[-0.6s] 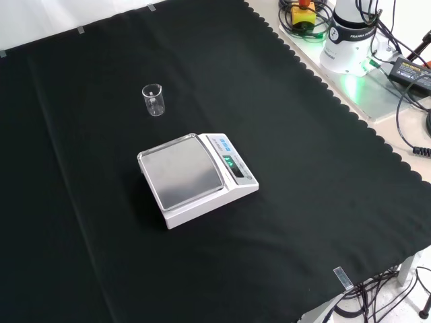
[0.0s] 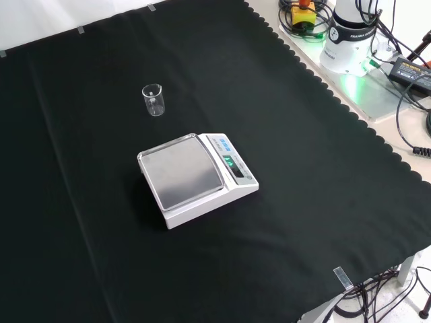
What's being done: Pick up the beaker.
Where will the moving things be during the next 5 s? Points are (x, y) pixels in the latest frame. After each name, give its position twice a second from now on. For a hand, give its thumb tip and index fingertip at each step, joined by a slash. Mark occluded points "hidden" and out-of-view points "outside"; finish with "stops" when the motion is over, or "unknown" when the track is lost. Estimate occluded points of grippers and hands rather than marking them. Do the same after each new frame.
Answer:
white and black robot hand: outside outside outside (198, 8)/(140, 0) (181, 28)/(124, 17) (168, 44)/(114, 35) (154, 61)/(105, 52) (150, 70)/(105, 63) (153, 80)/(111, 74) (160, 91)/(118, 88) (166, 101)/(125, 98)

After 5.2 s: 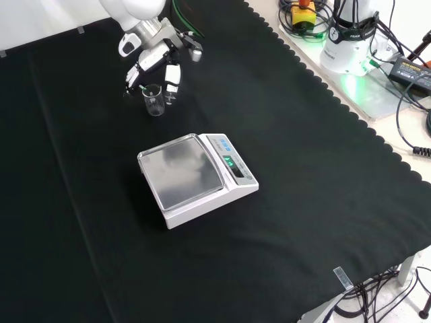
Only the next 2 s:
clear glass beaker: (154, 100) (154, 100) (156, 102) (157, 92) (158, 85)
white and black robot hand: (168, 104)/(127, 99) (169, 103)/(135, 98) (168, 102)/(143, 97) (170, 92)/(143, 88) (171, 84)/(143, 81)

